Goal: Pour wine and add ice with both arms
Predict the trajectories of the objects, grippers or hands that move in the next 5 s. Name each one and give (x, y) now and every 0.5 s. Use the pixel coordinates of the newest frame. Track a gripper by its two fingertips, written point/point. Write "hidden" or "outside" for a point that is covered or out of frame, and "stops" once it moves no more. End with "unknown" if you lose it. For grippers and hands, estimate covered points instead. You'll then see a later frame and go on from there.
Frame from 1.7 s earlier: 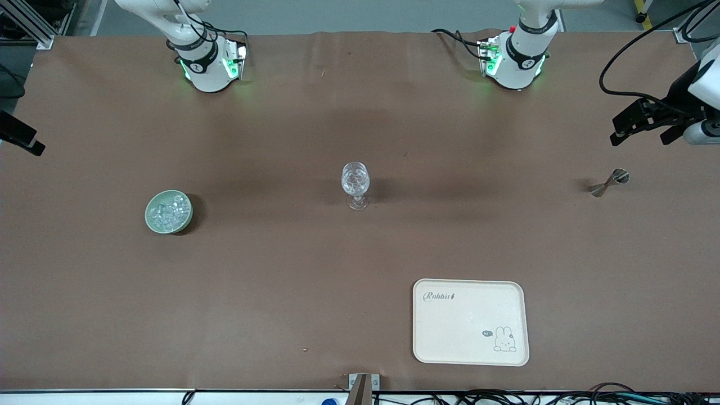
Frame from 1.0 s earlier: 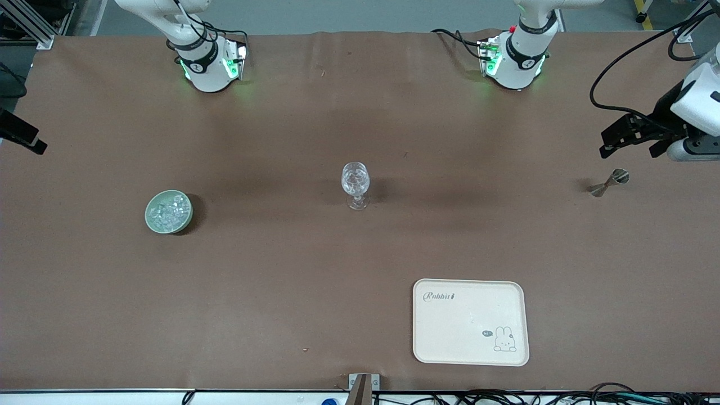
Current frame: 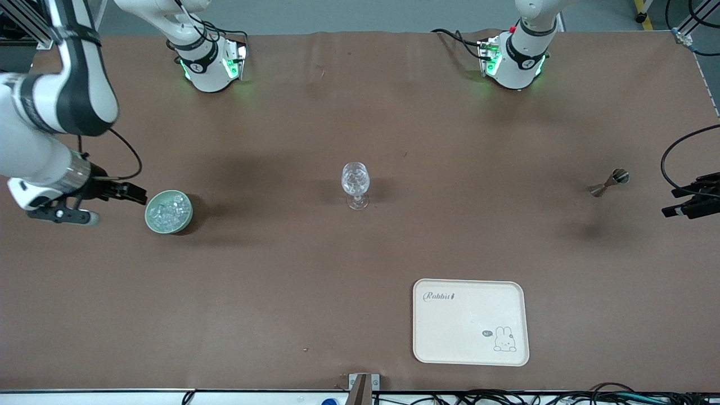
clear ice cube: (177, 209) (177, 209) (177, 209) (177, 209) (177, 209) (177, 209) (177, 209) (177, 209) (174, 210) (153, 210) (93, 197)
robot's left gripper: (664, 214)/(671, 196) (651, 223)/(646, 197) (631, 214)/(626, 188) (623, 208)/(617, 181) (612, 203)/(607, 177) (614, 200)/(606, 177) (608, 197)/(603, 178) stops
robot's right gripper: (109, 197)/(144, 201) (145, 210)/(171, 213) (156, 212)/(176, 214) (160, 211)/(179, 212) (161, 211)/(180, 212) (163, 210)/(181, 212) (166, 212)/(182, 213) (170, 212)/(179, 213) (168, 210)/(176, 211) (147, 213)/(156, 214) (83, 202)/(93, 204)

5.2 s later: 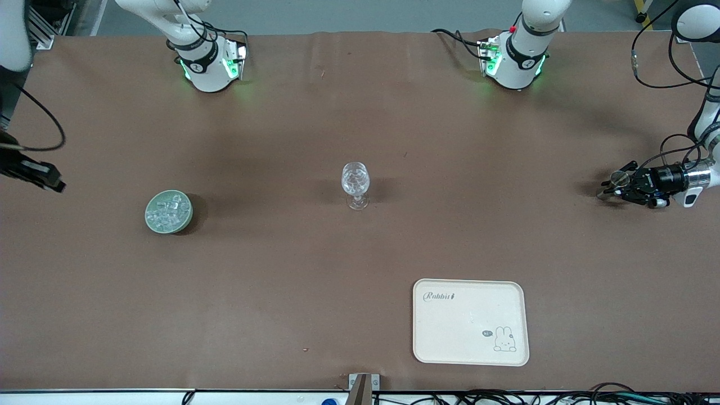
metal jigger: (612, 185) (616, 187) (620, 191) (613, 194) (575, 191) (493, 177) (417, 163) (388, 167) (382, 172) (374, 171) (371, 169)
clear ice cube: (61, 187) (34, 167) (27, 160) (37, 160) (46, 161) (48, 162) (52, 162) stops
robot's left gripper: (605, 191)/(603, 185) (609, 193)/(607, 187) (612, 199)/(610, 193) (608, 202)/(606, 195) (567, 197)/(567, 189) (480, 184)/(483, 176) (407, 169)/(410, 162) (385, 177)/(387, 170) (384, 183)/(386, 176) stops
robot's right gripper: (51, 187)/(63, 189) (2, 156)/(15, 159) (15, 159)/(29, 162) (22, 156)/(36, 158) (34, 160)/(47, 162) (35, 160)/(48, 162) (39, 160)/(52, 162) stops

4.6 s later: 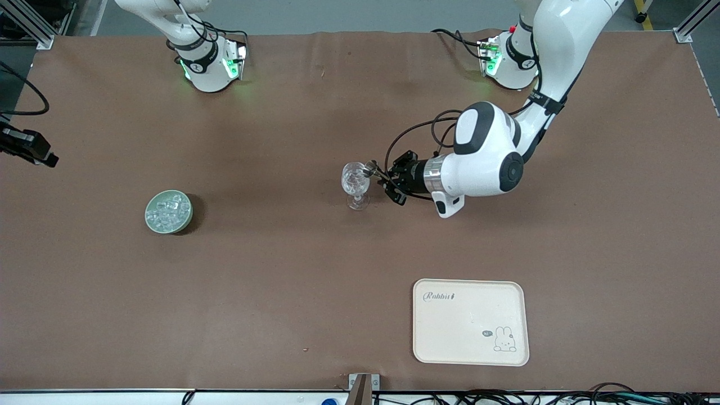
metal jigger: (372, 170) (370, 169) (368, 169) (367, 169) (367, 170) (374, 172) (428, 212) (460, 246) (492, 280) (509, 300) (505, 306)
clear ice cube: (55, 162) (57, 163) (58, 163) (59, 163) (59, 163) (61, 163) (98, 161) (192, 155) (287, 149) (348, 157) (357, 169)
robot's left gripper: (379, 182)/(381, 175) (379, 182)/(381, 175) (379, 181)/(381, 174) (377, 181)/(379, 175) (377, 182)/(379, 175) (382, 184)/(385, 177) (435, 224)/(435, 216) (489, 266)/(486, 257) (497, 303)/(493, 296) (506, 310)/(502, 304) (504, 317)/(499, 311)
robot's right gripper: (42, 161)/(55, 163) (42, 161)/(55, 163) (46, 161)/(58, 163) (46, 161)/(58, 163) (46, 161)/(58, 163) (46, 161)/(58, 163) (85, 159)/(97, 162) (204, 135)/(215, 140) (293, 135)/(303, 140) (341, 153)/(349, 158) (344, 163)/(353, 168)

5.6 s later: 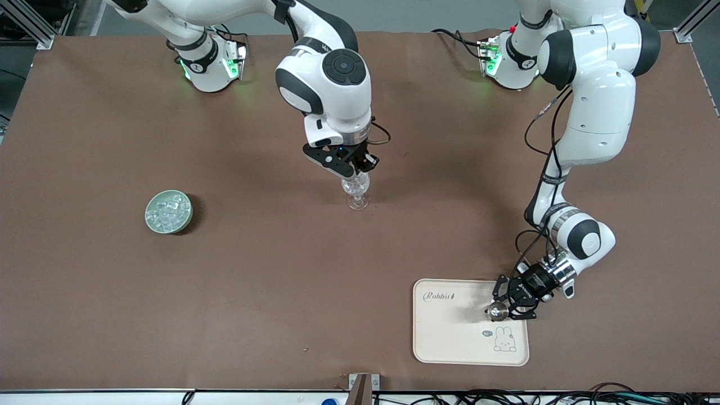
robot's left gripper: (492, 321)/(486, 314) (502, 330)/(482, 304) (505, 322)/(484, 294) (516, 307)/(499, 277) (550, 299)/(541, 266) (585, 301)/(582, 266) (578, 260)/(600, 237) (588, 177)/(625, 170) (579, 161)/(621, 157) (573, 174)/(615, 173) (580, 172)/(623, 172)
robot's right gripper: (348, 166)/(357, 171) (349, 168)/(358, 173) (345, 166)/(363, 176) (342, 165)/(366, 179) (266, 162)/(299, 183) (145, 184)/(182, 206) (27, 172)/(73, 184) (8, 160)/(57, 167) (5, 158)/(54, 166) (11, 159)/(60, 166) (11, 159)/(60, 165)

